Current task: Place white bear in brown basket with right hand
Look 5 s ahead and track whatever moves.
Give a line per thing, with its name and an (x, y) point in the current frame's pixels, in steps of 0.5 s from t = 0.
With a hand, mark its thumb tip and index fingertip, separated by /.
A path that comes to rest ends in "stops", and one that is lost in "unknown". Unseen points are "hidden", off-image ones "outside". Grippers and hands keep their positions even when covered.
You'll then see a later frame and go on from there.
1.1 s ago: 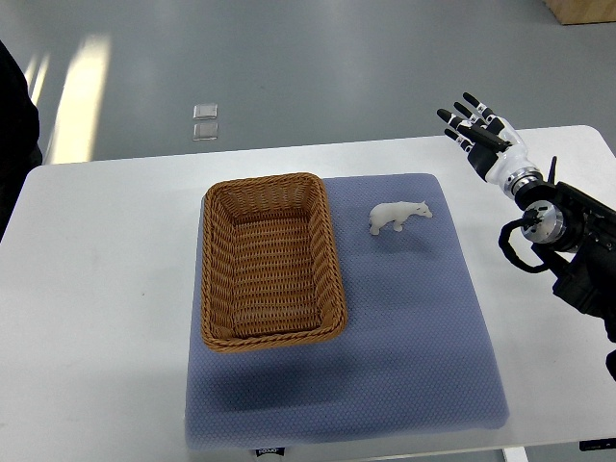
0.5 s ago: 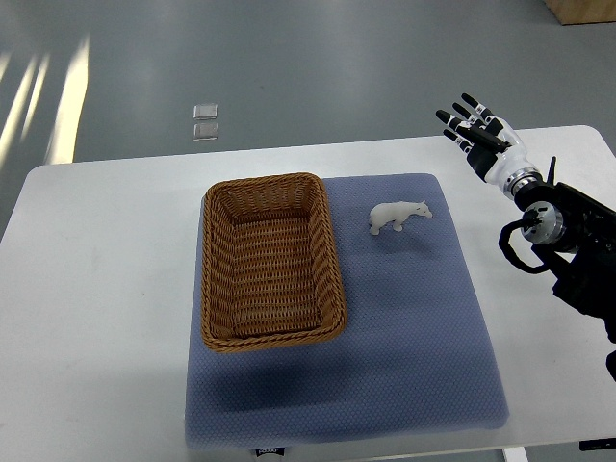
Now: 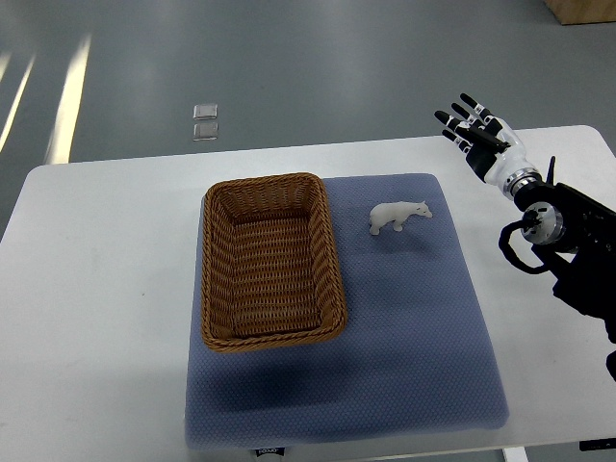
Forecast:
right robot hand: (445, 133)/(436, 114) (445, 131)/(437, 112) (446, 129)/(438, 111) (444, 130)/(437, 112) (443, 132)/(434, 115) (442, 133)/(430, 118) (427, 148)/(405, 127) (381, 194)/(366, 131) (395, 225)/(361, 168) (403, 232)/(367, 184) (399, 229)/(368, 195)

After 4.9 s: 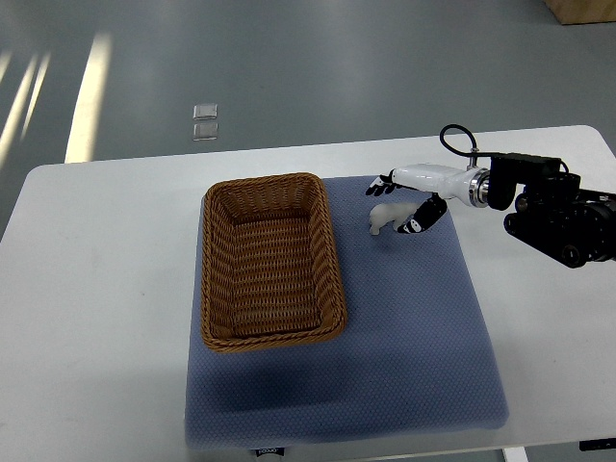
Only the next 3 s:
white toy bear: (398, 216) (398, 214) (397, 194) (334, 189) (280, 191) (265, 224) (252, 244)
right robot hand: (399, 230)/(367, 193) (397, 226)/(374, 205) (394, 204)/(374, 186) (335, 198)/(310, 181) (290, 196)/(255, 177) (308, 200)/(251, 160) (319, 166)/(291, 103)

